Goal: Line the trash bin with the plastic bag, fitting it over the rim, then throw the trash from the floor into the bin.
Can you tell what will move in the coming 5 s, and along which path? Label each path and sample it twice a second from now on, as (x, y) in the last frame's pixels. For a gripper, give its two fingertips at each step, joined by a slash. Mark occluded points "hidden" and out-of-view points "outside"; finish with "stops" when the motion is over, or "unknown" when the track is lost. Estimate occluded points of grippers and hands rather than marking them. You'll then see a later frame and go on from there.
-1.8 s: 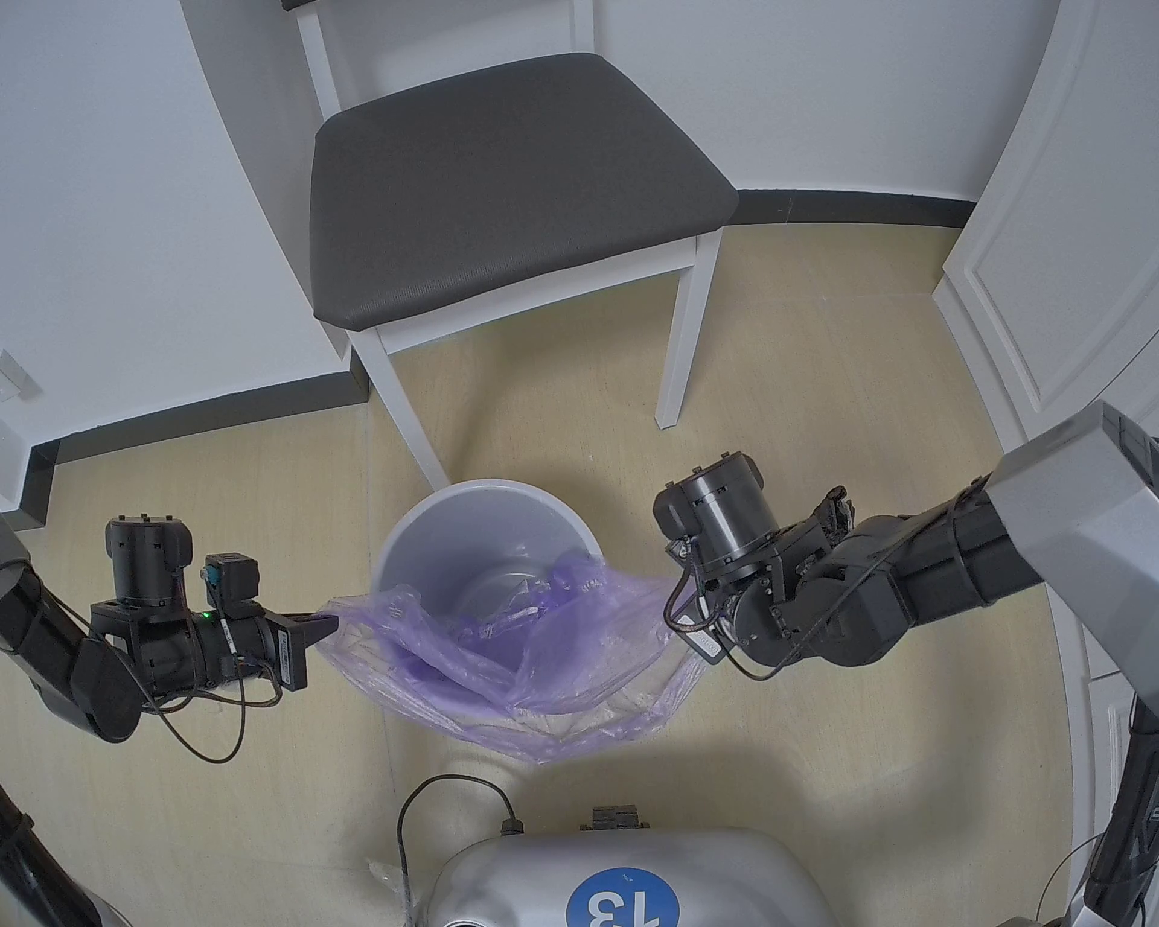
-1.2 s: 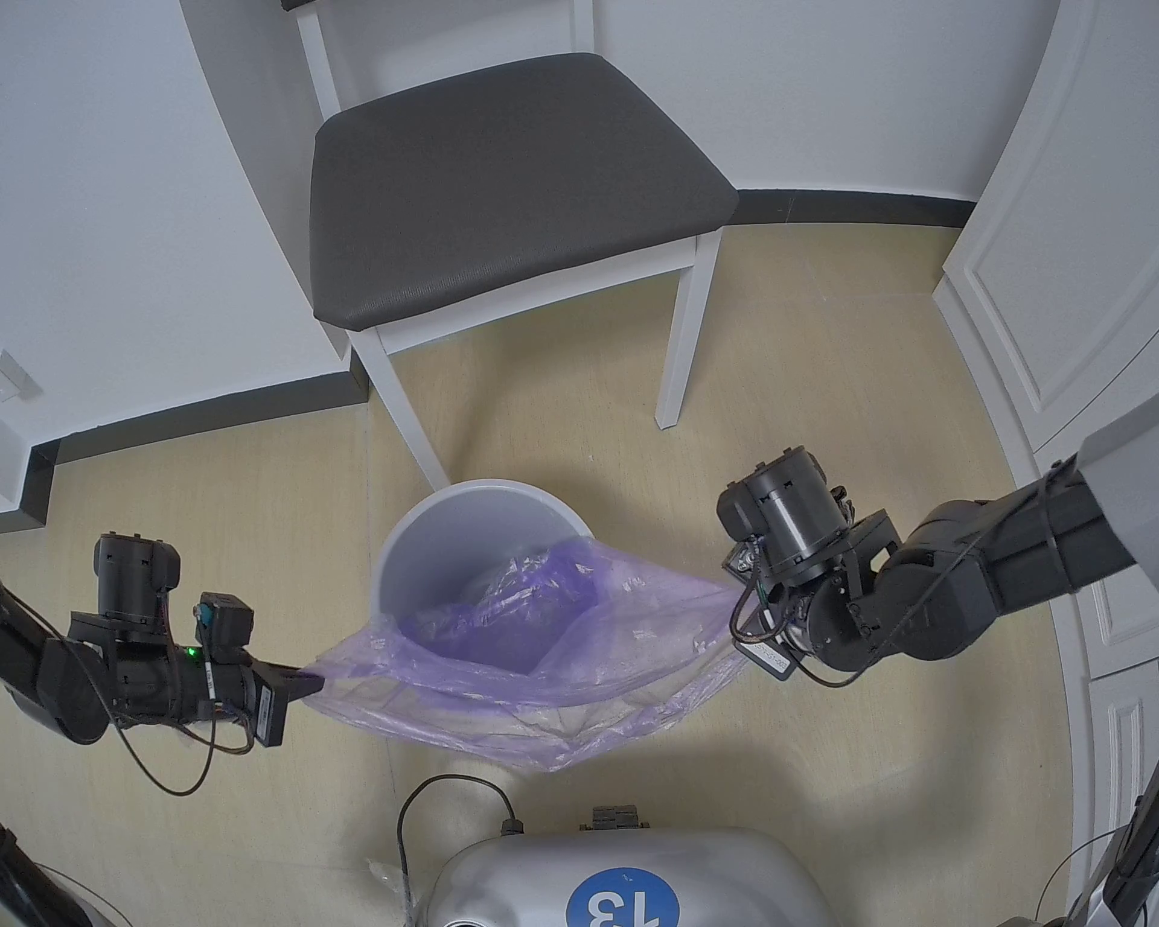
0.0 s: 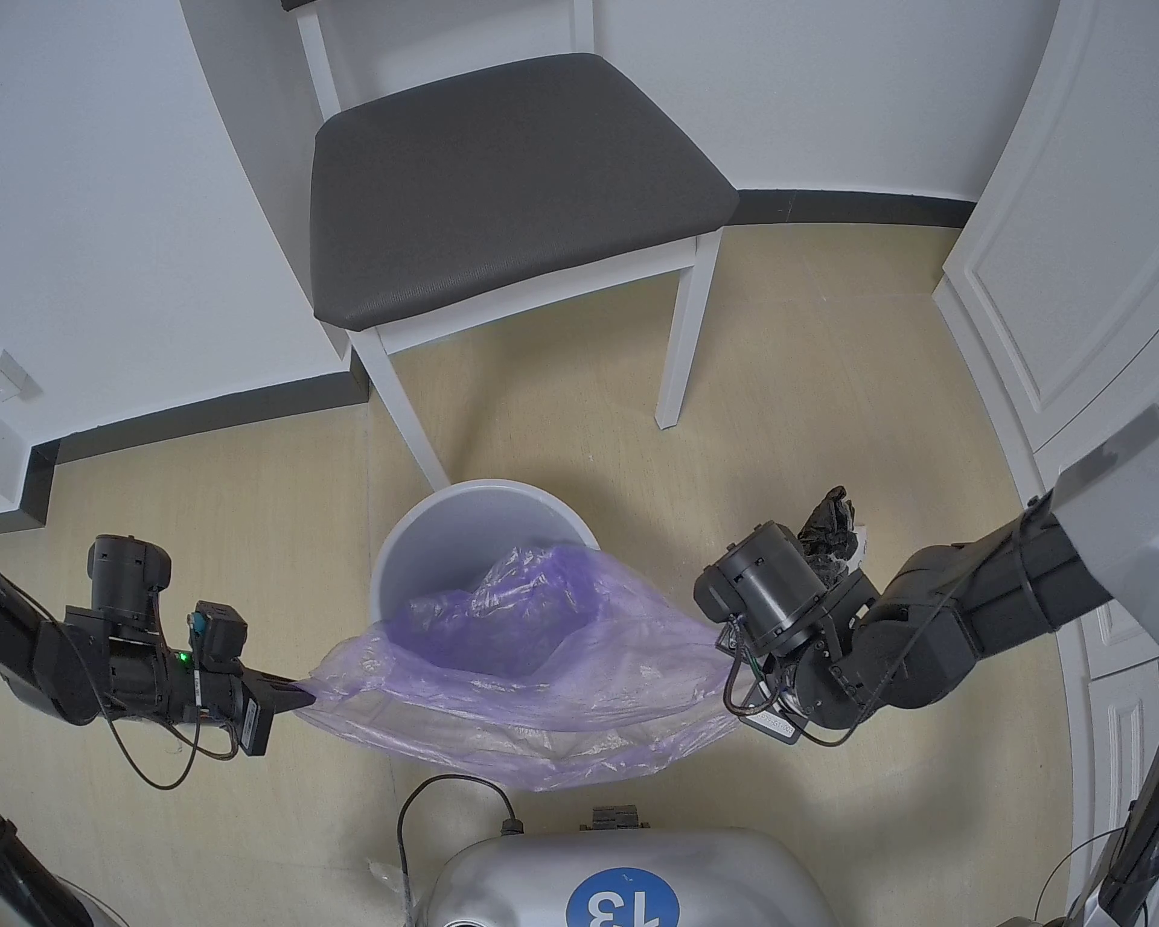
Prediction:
purple plastic bag: (523, 668) (527, 646) (540, 630) (534, 637) (528, 646) (522, 649) stops
robot's left gripper: (314, 697)/(317, 699) (331, 640)/(334, 642) (355, 623)/(358, 624) (347, 645)/(350, 647) (344, 671)/(346, 673) (341, 643)/(344, 646) (337, 635)/(340, 638) (334, 633)/(337, 635) (334, 633)/(337, 636) (333, 636)/(336, 638) (304, 618)/(359, 660)
robot's right gripper: (779, 660)/(782, 656) (757, 615)/(760, 611) (759, 560)/(762, 556) (747, 579)/(751, 575) (745, 617)/(748, 613) (735, 628)/(738, 624) (719, 649)/(736, 628) (691, 665)/(754, 573) (638, 615)/(724, 512) (535, 664)/(615, 562) (499, 676)/(575, 582)

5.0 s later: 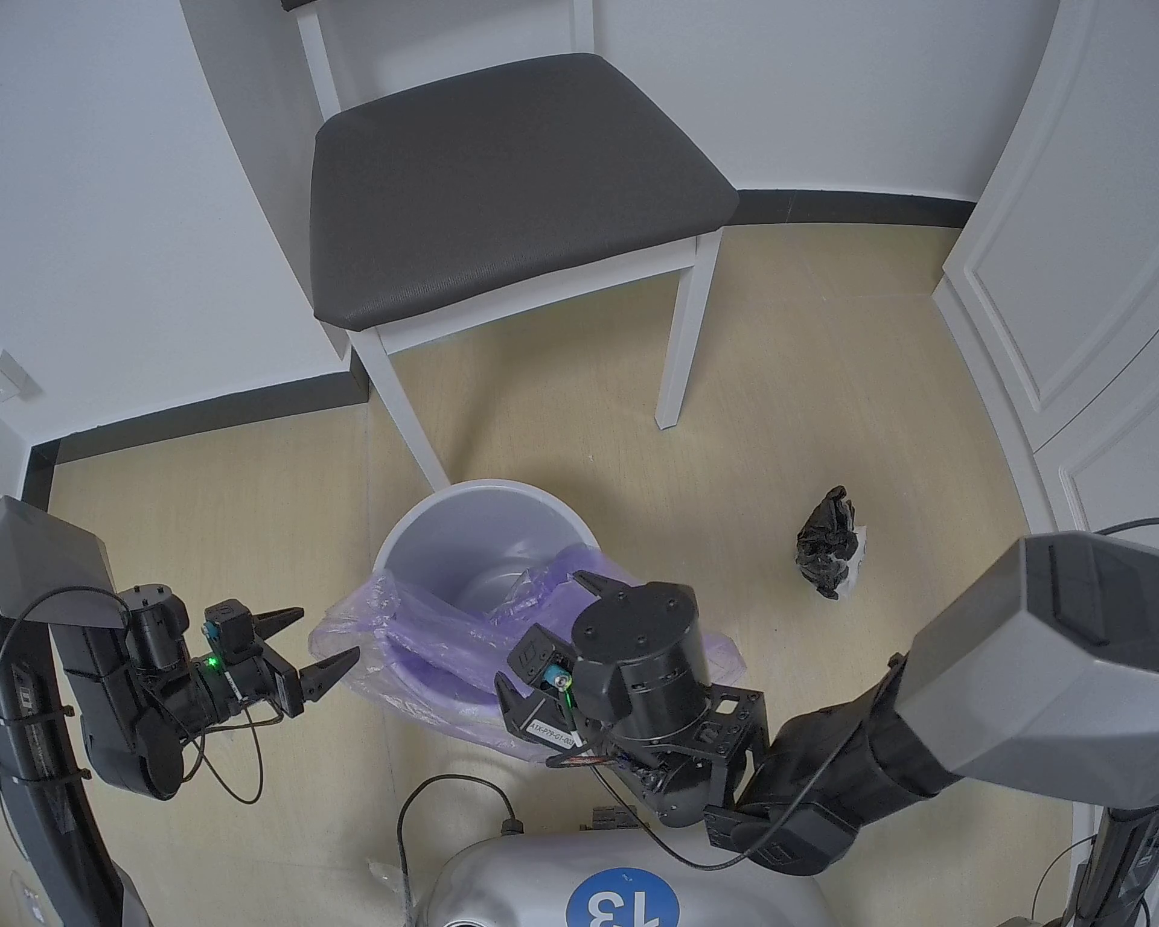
purple plastic bag: (518, 654) (518, 654) (518, 653) (511, 646) (501, 632) (494, 615) stops
robot's left gripper: (302, 617)/(359, 661) (272, 598)/(318, 654) (262, 588)/(307, 648) (261, 585)/(306, 645) (264, 589)/(309, 649) stops
robot's right gripper: (498, 676)/(574, 583) (498, 670)/(572, 580) (517, 643)/(566, 587) (534, 568)/(538, 565) (530, 487)/(534, 484) (502, 440)/(507, 437) (480, 423)/(485, 421) (467, 413)/(472, 411) (464, 420)/(469, 418) (406, 433)/(512, 394) (406, 437)/(512, 396)

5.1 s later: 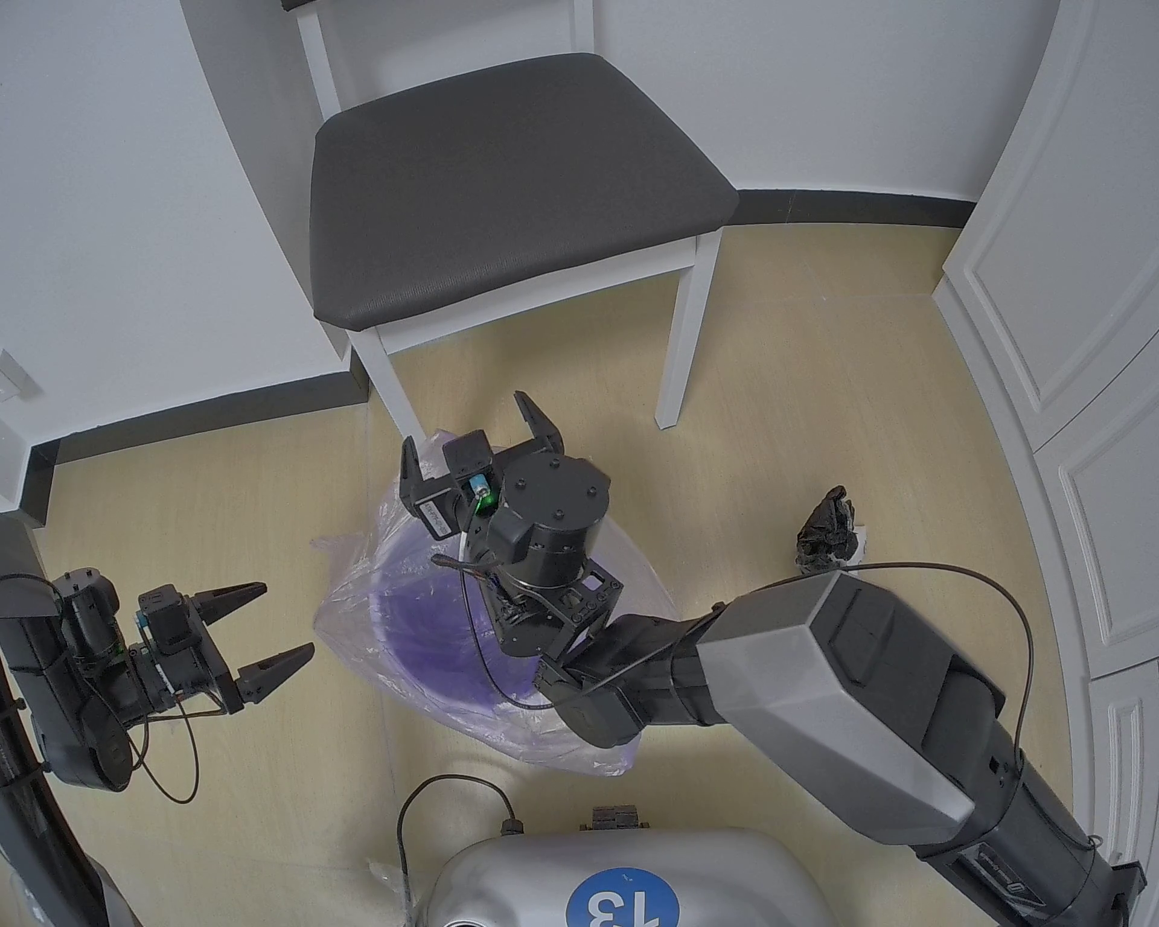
robot's left gripper: (267, 595)/(312, 656) (269, 592)/(314, 654) (277, 584)/(323, 648) (293, 560)/(361, 604) (327, 551)/(409, 582) (321, 542)/(404, 564) (309, 527)/(391, 543) (300, 521)/(381, 534) (291, 519)/(370, 528) (288, 526)/(365, 533) (280, 525)/(355, 530)
robot's right gripper: (409, 448)/(513, 406) (448, 537)/(551, 477) (581, 684)/(674, 585) (529, 559)/(639, 468) (538, 571)/(632, 488) (551, 565)/(640, 488) (572, 533)/(659, 466) (573, 495)/(664, 436) (578, 497)/(666, 441) (589, 499)/(674, 447) (593, 492)/(677, 442)

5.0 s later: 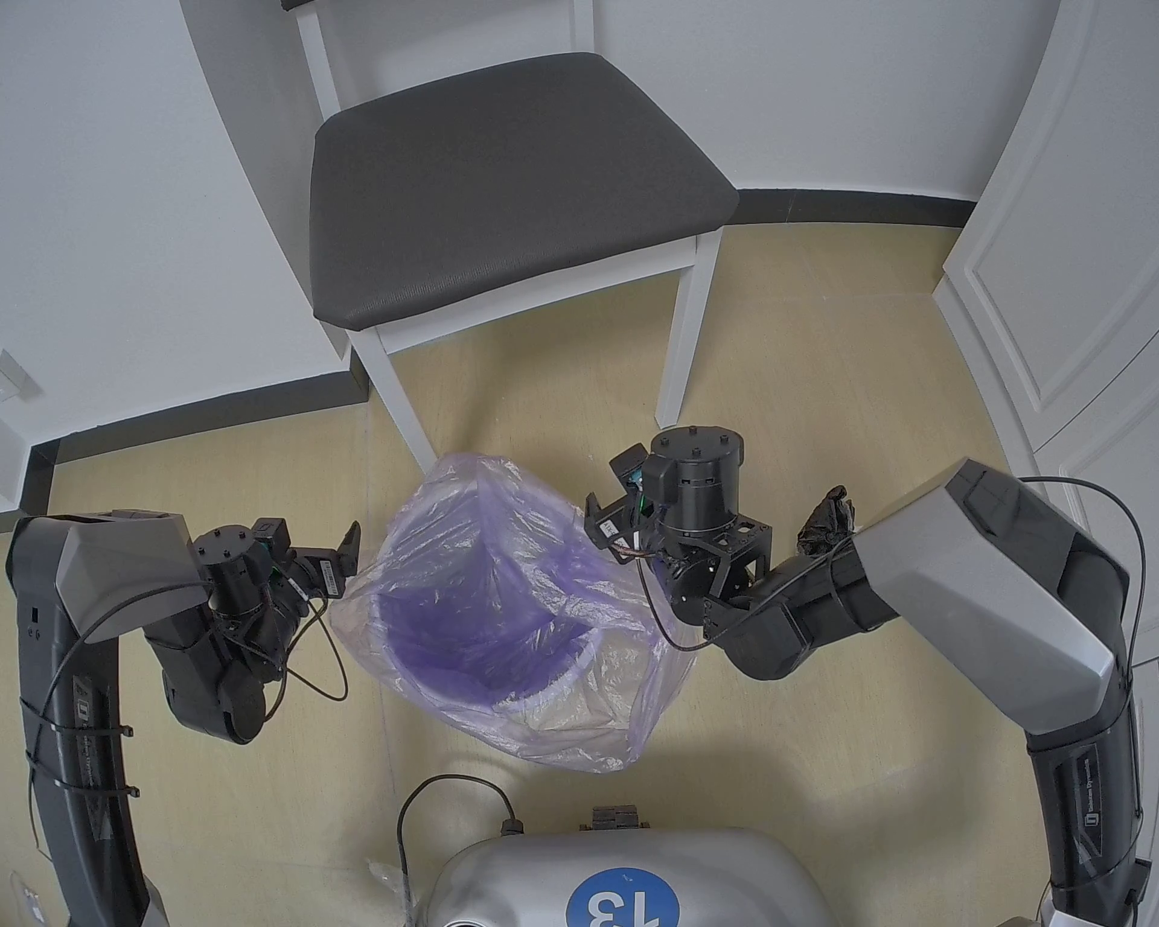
robot's left gripper: (280, 525)/(355, 530) (256, 513)/(332, 523) (248, 540)/(323, 560) (253, 546)/(328, 569) (261, 560)/(336, 587) (271, 579)/(345, 609) (294, 605)/(365, 634) (306, 618)/(378, 644) (289, 596)/(362, 622) (264, 580)/(338, 610) (278, 538)/(353, 576)
robot's right gripper: (593, 492)/(677, 442) (594, 503)/(683, 438) (587, 563)/(676, 479) (646, 606)/(720, 517) (664, 596)/(734, 518) (661, 607)/(728, 531) (655, 599)/(722, 530) (631, 604)/(698, 550) (629, 575)/(703, 516) (649, 578)/(724, 508) (660, 609)/(733, 535)

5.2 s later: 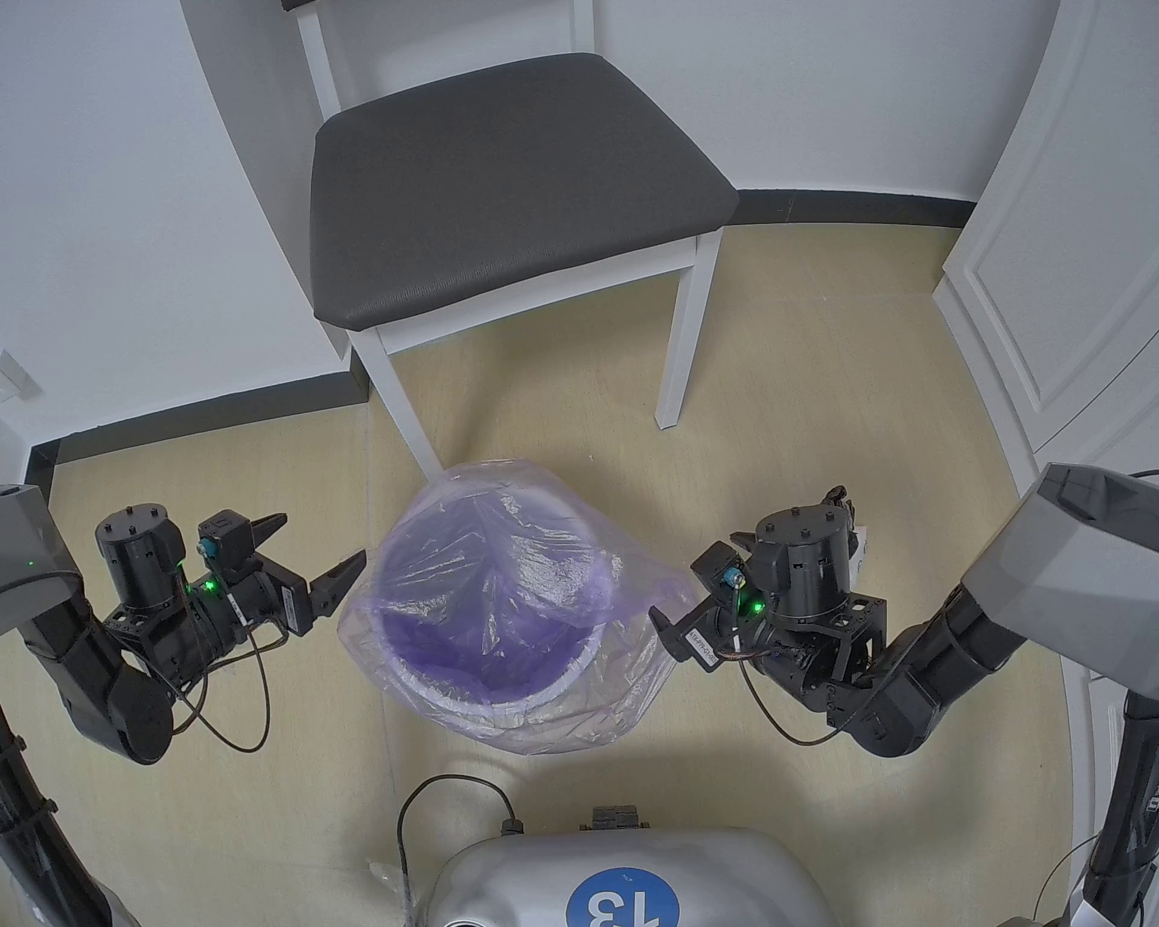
purple plastic bag: (509, 608) (511, 608) (511, 608) (511, 608) (511, 608) (510, 610) (507, 607) (502, 596) (500, 597) (519, 616) (532, 628)
round white trash bin: (487, 597) (487, 597) (487, 597) (487, 597) (487, 597) (487, 597) (487, 597) (487, 597) (487, 597) (510, 614) (523, 625)
robot's left gripper: (296, 520)/(371, 560) (364, 493)/(436, 538) (409, 505)/(480, 553) (435, 511)/(498, 561) (435, 486)/(492, 525) (441, 496)/(480, 526) (454, 471)/(456, 472) (444, 444)/(447, 446) (443, 464)/(445, 465) (440, 494)/(442, 495) (431, 523)/(433, 524)
robot's right gripper: (650, 611)/(728, 544) (665, 613)/(751, 554) (770, 575)/(866, 545) (792, 568)/(885, 548) (795, 568)/(887, 548) (795, 570)/(887, 550) (794, 573)/(886, 553) (789, 583)/(880, 561) (780, 595)/(871, 572) (777, 602)/(868, 578) (770, 605)/(862, 580)

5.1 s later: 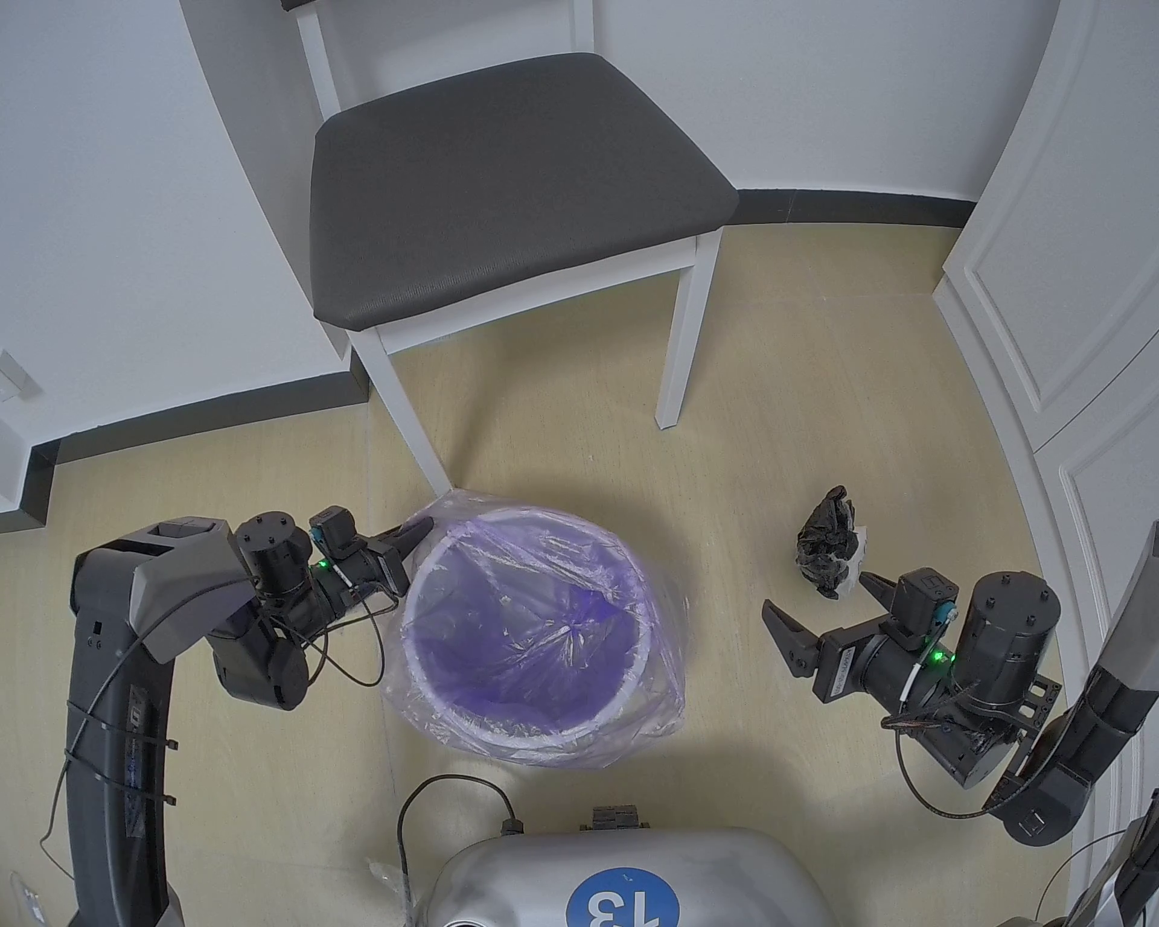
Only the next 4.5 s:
robot's left gripper: (434, 530)/(436, 531) (443, 532)/(446, 533) (380, 531)/(428, 540) (343, 520)/(393, 525) (285, 503)/(341, 504) (264, 498)/(321, 498) (262, 501)/(320, 501) (265, 501)/(325, 505) (272, 502)/(334, 509) (273, 498)/(337, 505)
robot's right gripper: (769, 607)/(861, 582) (765, 615)/(856, 590) (711, 592)/(805, 573) (623, 555)/(718, 543) (612, 511)/(699, 512) (625, 532)/(708, 533) (608, 528)/(684, 550) (635, 553)/(640, 555) (616, 532)/(668, 548) (606, 532)/(675, 554)

